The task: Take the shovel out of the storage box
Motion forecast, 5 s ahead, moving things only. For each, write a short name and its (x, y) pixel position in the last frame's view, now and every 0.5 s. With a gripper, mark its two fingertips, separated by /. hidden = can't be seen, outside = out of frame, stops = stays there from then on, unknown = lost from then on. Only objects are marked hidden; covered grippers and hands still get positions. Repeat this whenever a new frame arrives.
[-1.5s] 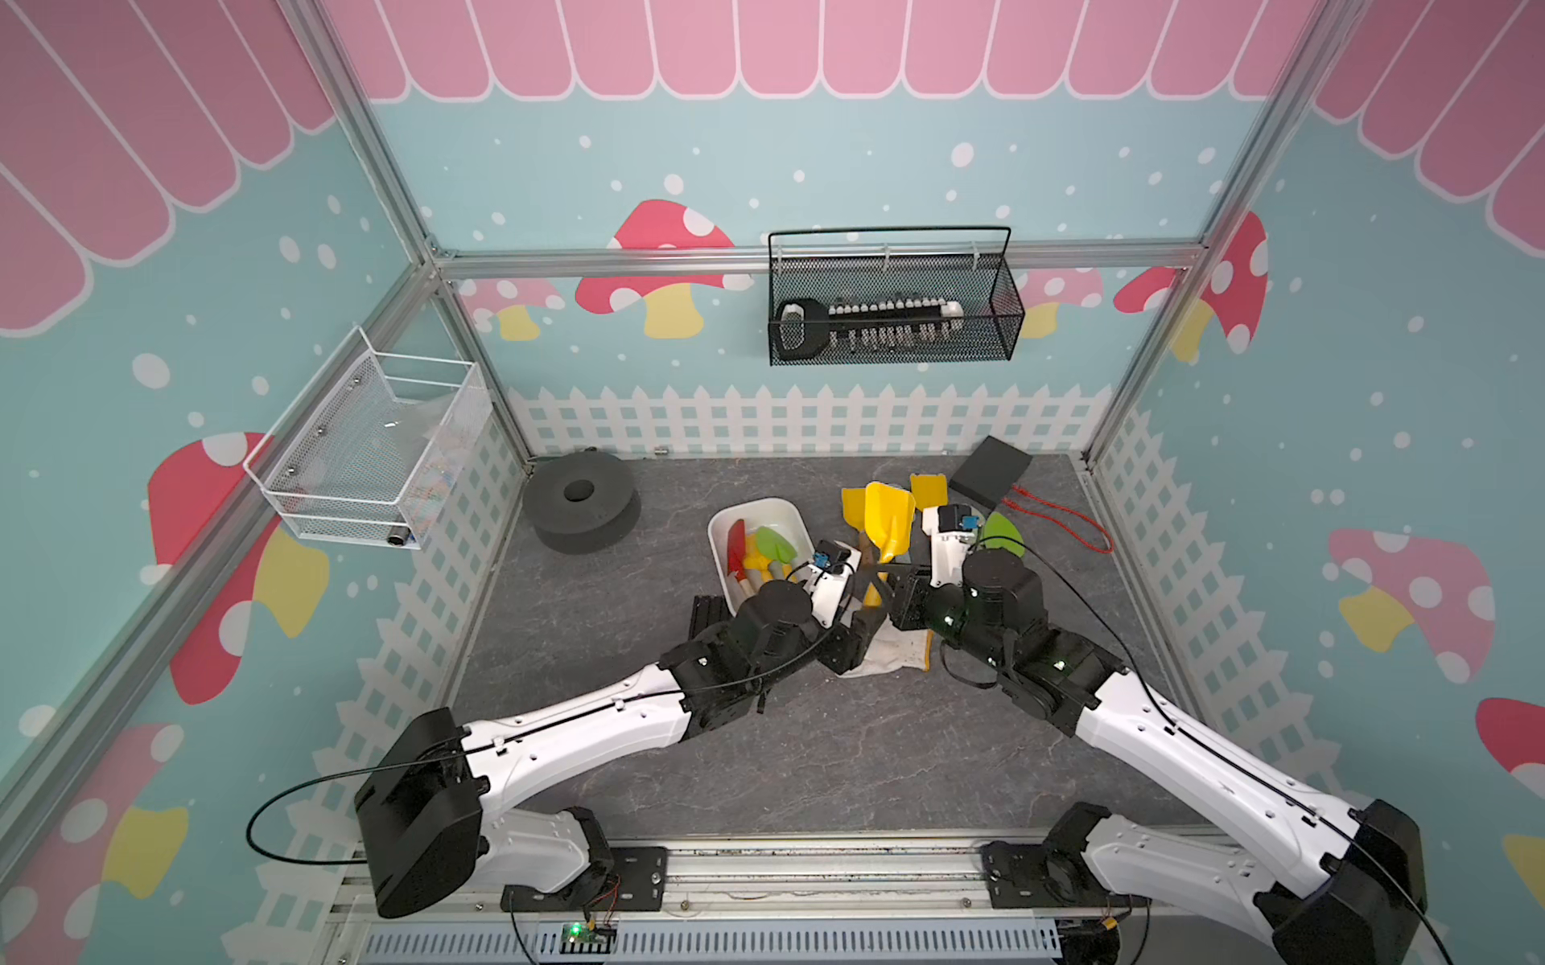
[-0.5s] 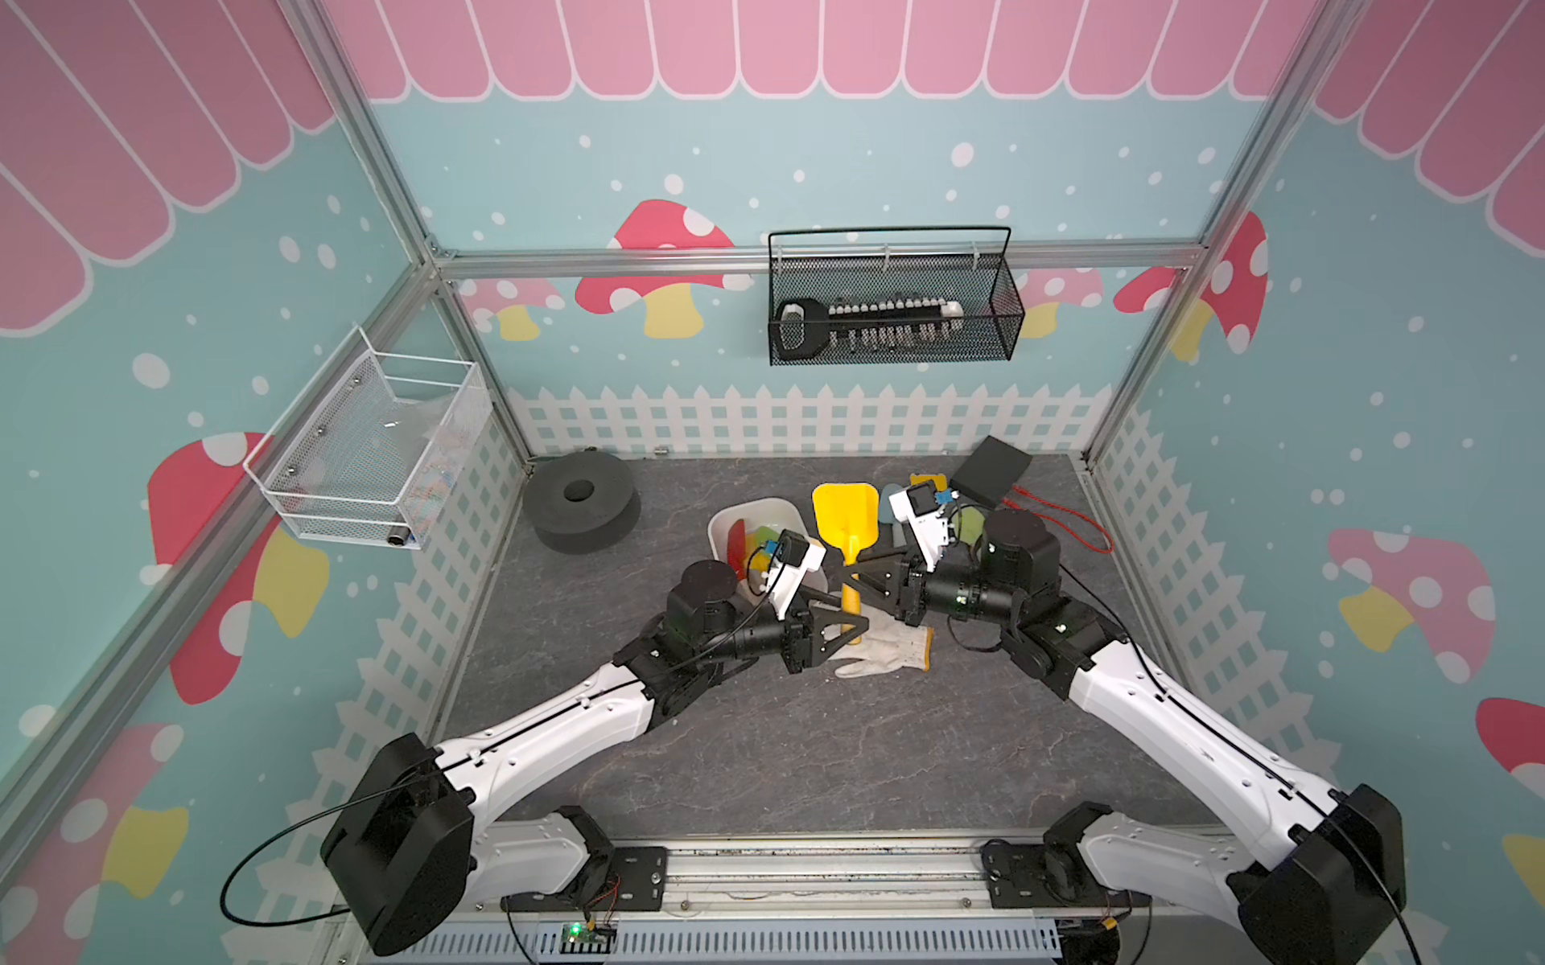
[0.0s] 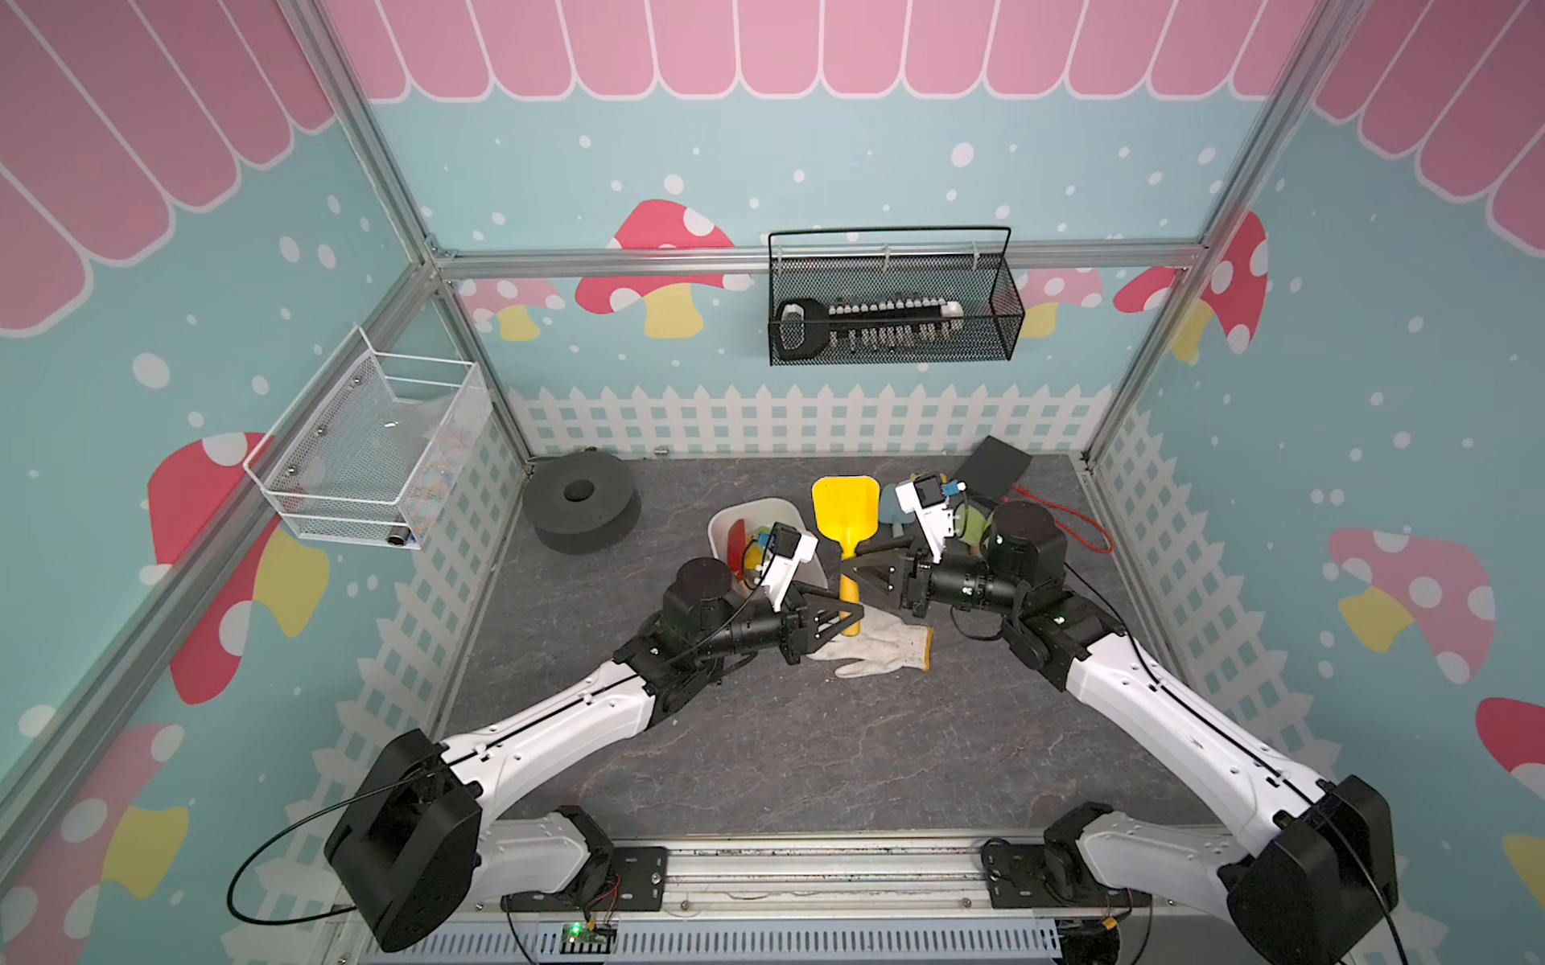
yellow square shovel with blue-tipped handle: (847, 545) (843, 541) (839, 536) (842, 531) (842, 533) (855, 533) (895, 568) (917, 603) (929, 617) (940, 627) (944, 627)
robot's left gripper: (854, 605)/(860, 611) (837, 583)/(845, 589) (842, 589)/(850, 594) (850, 588)/(858, 594) (855, 590)/(863, 596) (844, 586)/(869, 601) (800, 591)/(832, 604) (776, 598)/(809, 612) stops
robot's right gripper: (843, 565)/(850, 555) (876, 573)/(897, 562) (850, 573)/(879, 559) (833, 565)/(860, 554) (838, 560)/(851, 556) (851, 559)/(863, 555) (898, 601)/(909, 598) (915, 635)/(925, 634) (931, 645)/(941, 645) (940, 652)/(950, 652) (945, 658)/(955, 659)

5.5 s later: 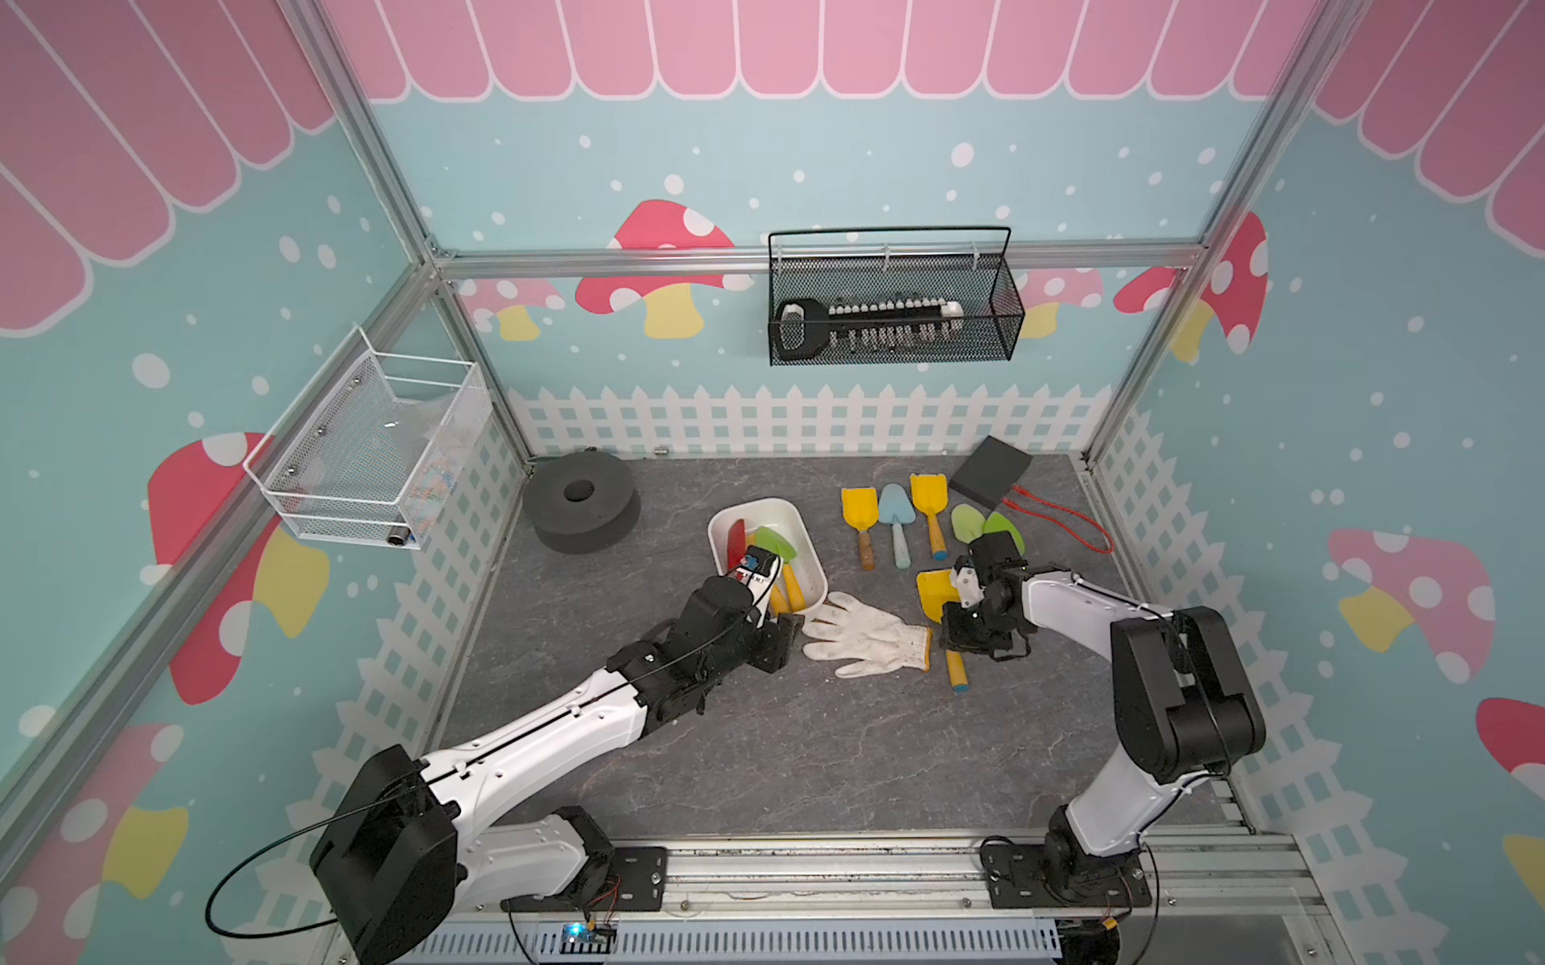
red shovel with wooden handle: (741, 567) (741, 567) (741, 567) (741, 567) (741, 567) (741, 567) (741, 567) (740, 565) (754, 574) (794, 605) (795, 602)
robot's left gripper: (768, 607)/(801, 620) (768, 608)/(801, 621) (754, 592)/(786, 599) (751, 563)/(776, 564) (739, 547)/(761, 548) (732, 548)/(752, 550) (733, 542)/(738, 542) (736, 529)/(737, 529) (753, 557)/(754, 557) (776, 581)/(777, 581) (778, 579)/(778, 579)
robot's right gripper: (944, 644)/(954, 645) (939, 641)/(961, 643) (958, 611)/(982, 611) (944, 615)/(966, 613) (943, 617)/(965, 614) (944, 617)/(965, 614) (942, 618)/(963, 616) (941, 619)/(963, 616) (920, 627)/(945, 623) (863, 649)/(890, 640) (808, 655)/(836, 646)

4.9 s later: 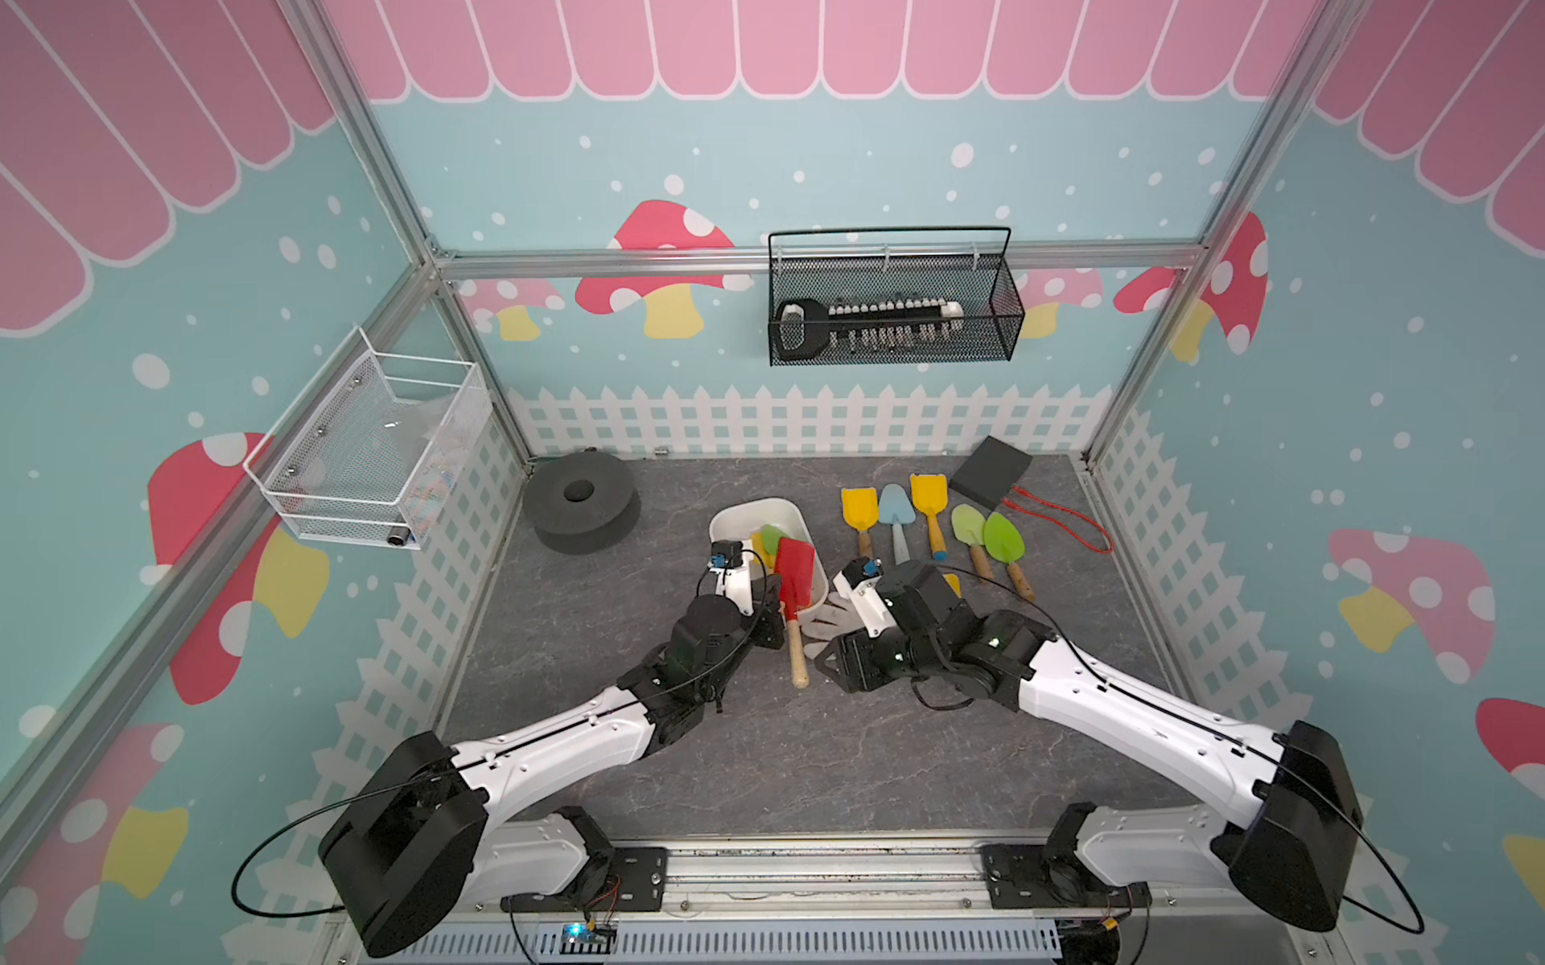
red shovel with wooden handle: (794, 603) (796, 600) (798, 598) (837, 616) (910, 627) (963, 644) (992, 656) stops
robot's left gripper: (778, 579)/(778, 579) (778, 580)/(779, 580) (769, 578)/(789, 581) (762, 580)/(797, 586) (779, 581)/(812, 590) (785, 586)/(817, 595) (791, 588)/(822, 597) (791, 588)/(822, 599) (791, 589)/(822, 600) (789, 588)/(821, 598) (763, 575)/(797, 581)
robot's right gripper: (817, 661)/(848, 650) (785, 639)/(808, 632) (788, 630)/(798, 628) (833, 647)/(842, 645) (904, 655)/(914, 653) (963, 673)/(973, 672) (986, 683)/(997, 684) (983, 681)/(993, 683) (977, 672)/(993, 674) (982, 639)/(1008, 641) (914, 623)/(939, 615)

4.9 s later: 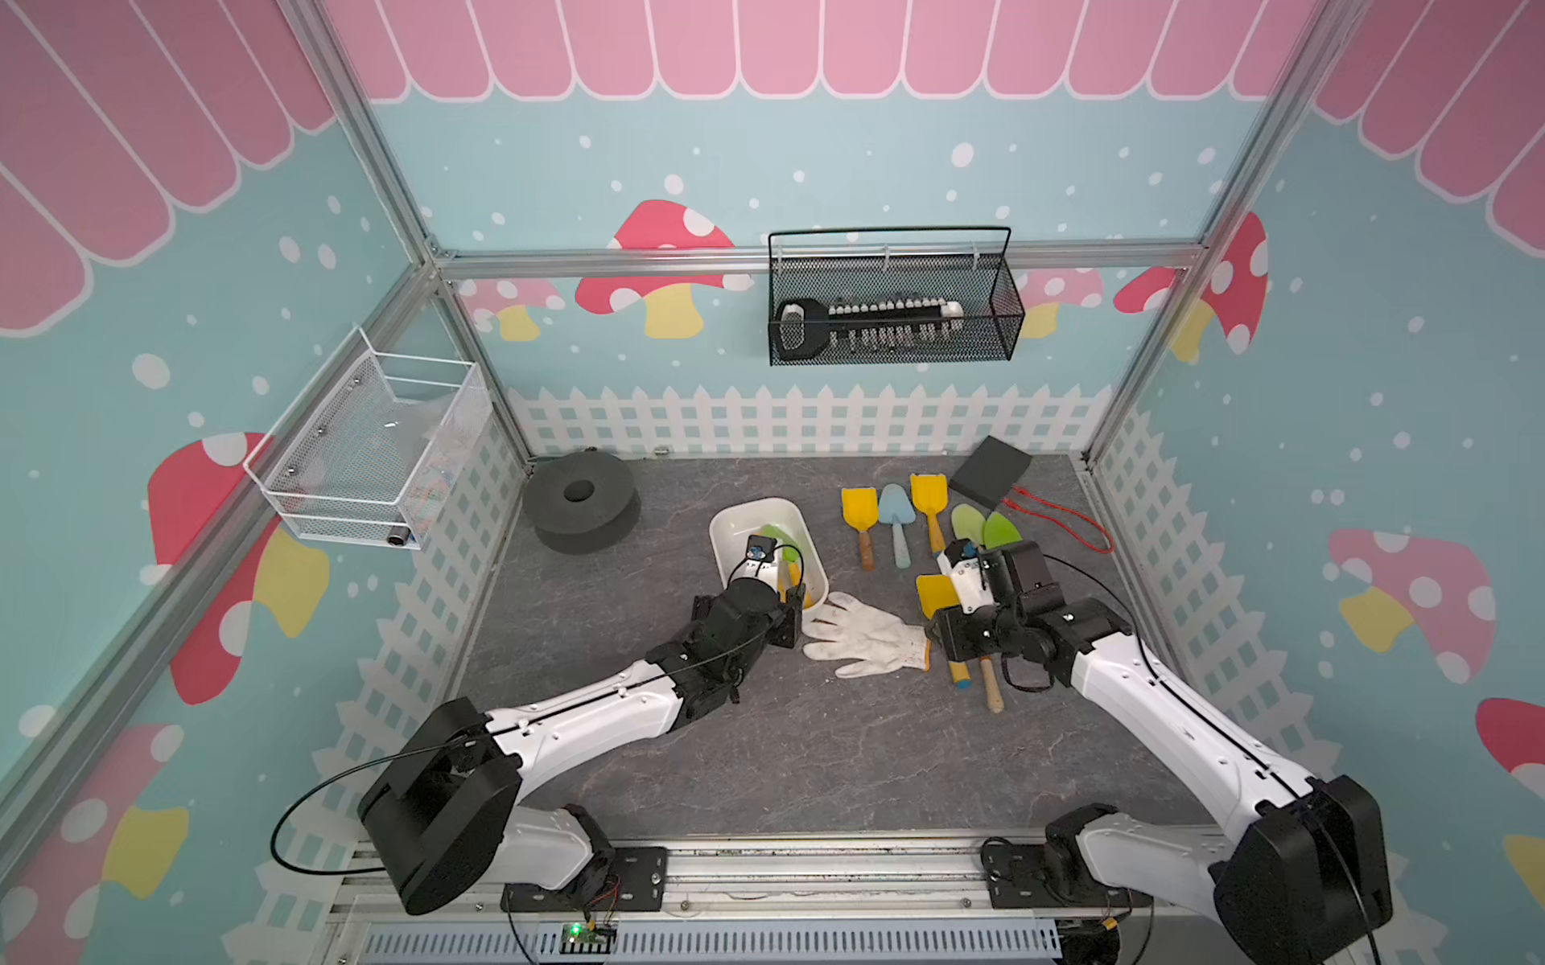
yellow scoop shovel: (765, 567) (765, 567) (765, 567) (766, 568) (767, 569) (762, 569) (757, 567) (783, 569) (826, 554) (849, 538) (858, 531)
robot's left gripper: (769, 580)/(803, 588) (754, 566)/(776, 565) (763, 572)/(782, 570) (769, 575)/(784, 574) (770, 575)/(777, 575) (766, 564)/(774, 563) (753, 566)/(761, 565) (779, 580)/(787, 579) (827, 564)/(833, 565) (847, 550)/(851, 551) (856, 545)/(859, 546)
robot's right gripper: (927, 630)/(952, 624) (886, 615)/(909, 607) (885, 617)/(907, 609) (885, 618)/(907, 609) (884, 618)/(906, 609) (885, 622)/(907, 614) (887, 623)/(909, 614) (869, 627)/(890, 615) (844, 627)/(859, 612) (836, 618)/(847, 603) (834, 605)/(841, 593)

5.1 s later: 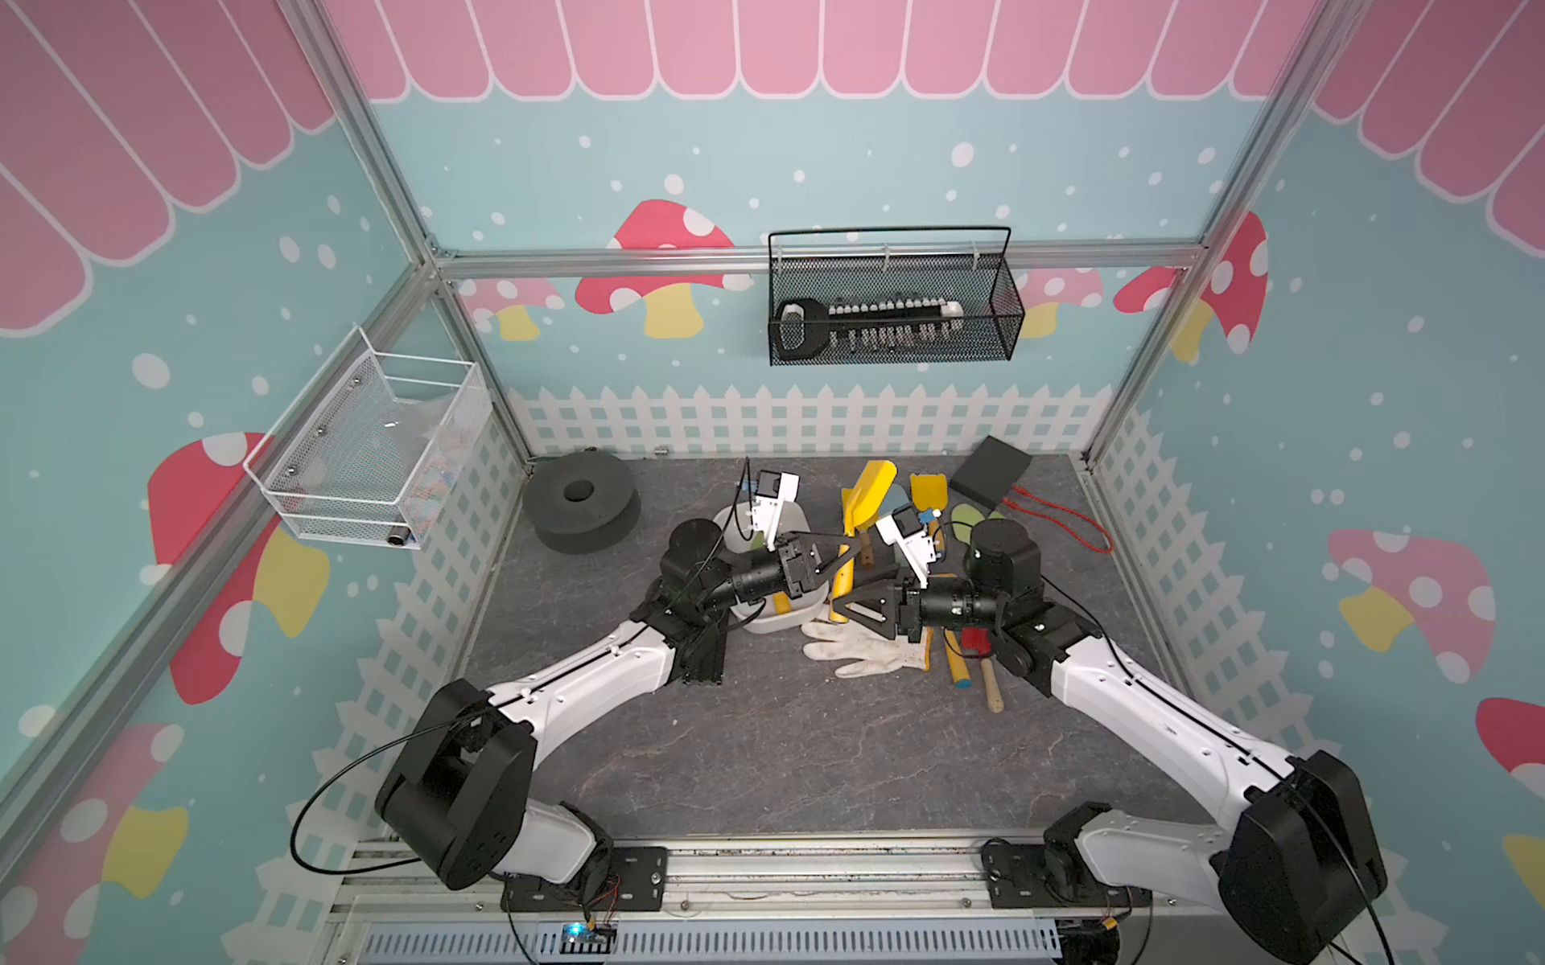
yellow scoop shovel: (859, 531) (862, 531) (868, 553) (915, 574) (973, 613) (1031, 639) stops
robot's left gripper: (856, 545)/(859, 546) (859, 542)/(862, 544) (827, 546)/(845, 551) (794, 581)/(823, 586) (787, 590)/(817, 598) (788, 589)/(817, 598) (792, 592)/(819, 601) (794, 592)/(820, 601) (795, 593)/(822, 603) (784, 593)/(811, 602) (775, 580)/(804, 585)
robot's right gripper: (834, 604)/(840, 592) (835, 598)/(839, 592) (850, 623)/(857, 618) (906, 645)/(919, 641) (971, 672)/(988, 669) (1019, 692)/(1037, 693) (1016, 698)/(1032, 700) (1014, 698)/(1030, 701) (1014, 680)/(1042, 684) (982, 645)/(1010, 645) (915, 621)/(939, 615)

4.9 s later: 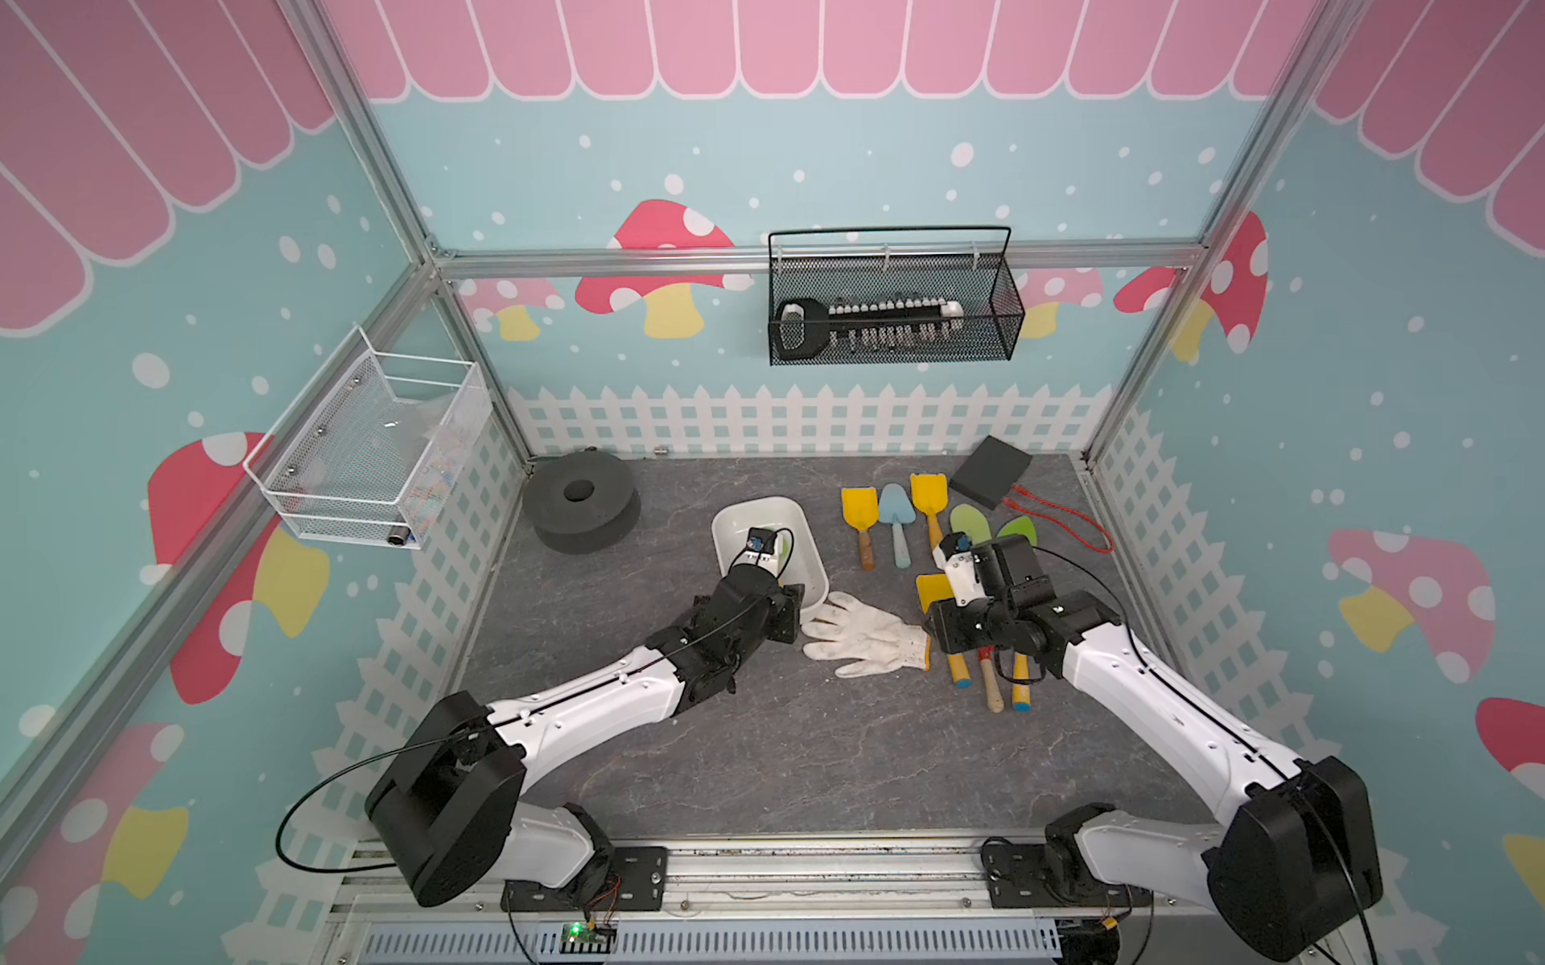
green trowel with yellow handle: (775, 567) (775, 567) (775, 567) (775, 567) (775, 561) (770, 540) (782, 567) (814, 572) (838, 581) (844, 587) (850, 591)
robot's left gripper: (774, 584)/(803, 589) (771, 569)/(794, 568) (763, 575)/(787, 570) (769, 576)/(788, 572) (772, 577)/(781, 575) (766, 550)/(775, 548) (783, 583)/(791, 583) (815, 587)/(821, 589) (839, 596)/(844, 601) (851, 605)/(856, 611) (851, 608)/(856, 615)
robot's right gripper: (923, 623)/(947, 617) (895, 618)/(918, 611) (901, 619)/(926, 610) (903, 619)/(928, 611) (906, 625)/(930, 617) (902, 625)/(926, 614) (876, 628)/(900, 611) (849, 641)/(863, 623) (837, 648)/(847, 630) (833, 650)/(839, 631) (830, 650)/(832, 639)

